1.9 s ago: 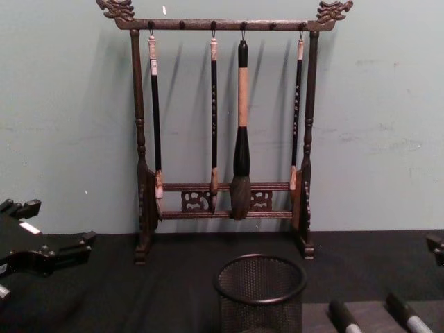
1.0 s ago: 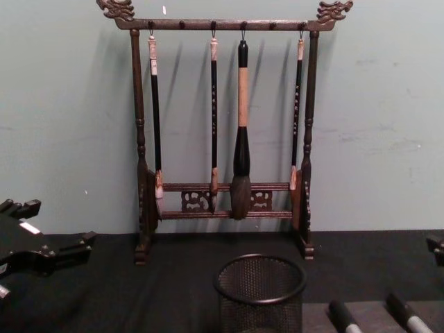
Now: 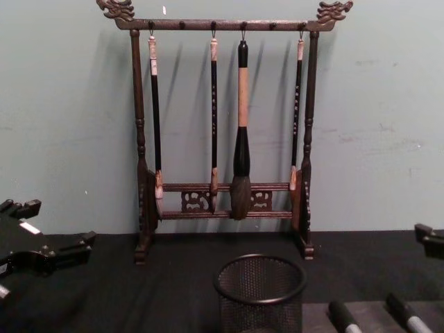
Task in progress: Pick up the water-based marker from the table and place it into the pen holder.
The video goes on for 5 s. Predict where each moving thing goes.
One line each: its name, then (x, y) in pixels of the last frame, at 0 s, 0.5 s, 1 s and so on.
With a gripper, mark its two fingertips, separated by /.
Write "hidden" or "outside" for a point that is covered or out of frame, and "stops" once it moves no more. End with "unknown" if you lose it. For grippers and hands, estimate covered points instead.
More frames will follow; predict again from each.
black-capped silver marker: (415, 323) (415, 323) (415, 323) (415, 323) (415, 323) (415, 323) (415, 324) (414, 325) (413, 325) (414, 317) (415, 299)
robot's right gripper: (422, 232)/outside (407, 283)/outside (397, 308)/outside (395, 323)/outside outside/(441, 311) outside/(440, 318) outside/(438, 318) outside/(428, 322) (411, 331)/(422, 326) (411, 326)/(422, 322) (405, 304)/(415, 300)

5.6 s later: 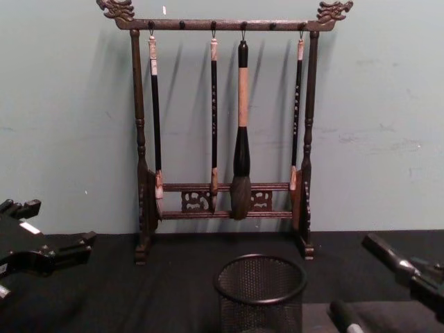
black-capped silver marker: (418, 277) (394, 250) (367, 226) (325, 215) (288, 210) (266, 223) (252, 245) (239, 266) (246, 300) (241, 293) (241, 293)
robot's right gripper: (402, 272)/(412, 268) (391, 241)/(400, 235) (349, 219)/(358, 214) (309, 206)/(319, 202) (269, 198)/(279, 193) (237, 203)/(247, 198) (221, 215)/(231, 209) (217, 216)/(233, 207) (205, 222)/(243, 200) (201, 226)/(249, 198) (212, 225)/(260, 199)

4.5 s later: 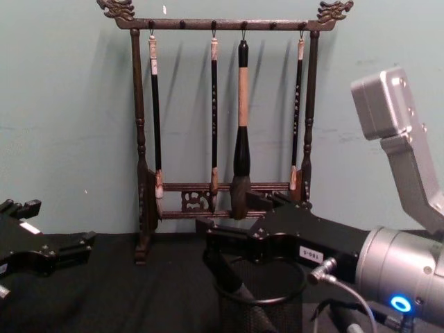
robot's right gripper: (201, 226)/(249, 198) (212, 225)/(260, 199) (255, 217)/(304, 195) (291, 226)/(343, 203) (327, 240)/(381, 220) (334, 275)/(388, 257) (331, 312)/(383, 293) (328, 326)/(379, 306) outside/(374, 313) outside/(372, 314) (329, 332)/(365, 317)

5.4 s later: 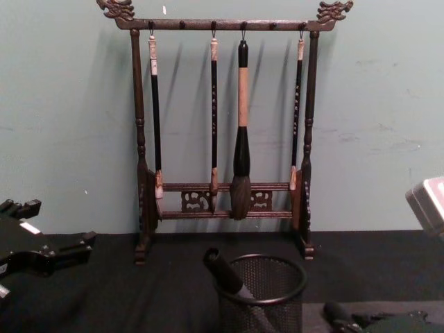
black-capped silver marker: (351, 328) (351, 327) (357, 318) (364, 297) (370, 281) (362, 256) (332, 231) (304, 223) (274, 219) (254, 231) (255, 251)
robot's right gripper: (339, 328)/(356, 320) (342, 327)/(355, 322) (340, 307)/(352, 301) (338, 275)/(351, 272) (342, 260)/(355, 257) (336, 234)/(348, 230) (306, 204)/(319, 200) (278, 200)/(290, 195) (245, 197)/(258, 192) (224, 204)/(237, 199) (219, 206)/(232, 200)

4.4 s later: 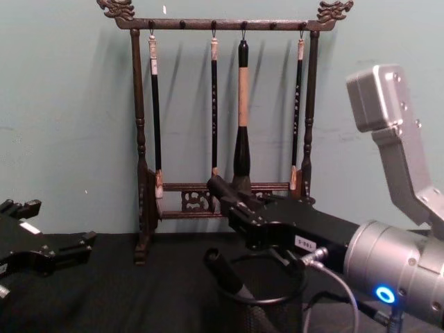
black-capped silver marker: (253, 227) (255, 247) (257, 267) (258, 284) stops
robot's right gripper: (227, 204)/(240, 199) (219, 206)/(232, 200) (216, 206)/(235, 199) (203, 211)/(247, 194) (200, 213)/(251, 193) (217, 211)/(269, 192) (252, 217)/(304, 200) (291, 218)/(345, 203) (318, 231)/(375, 219) (314, 250)/(370, 236) (321, 258)/(376, 246)

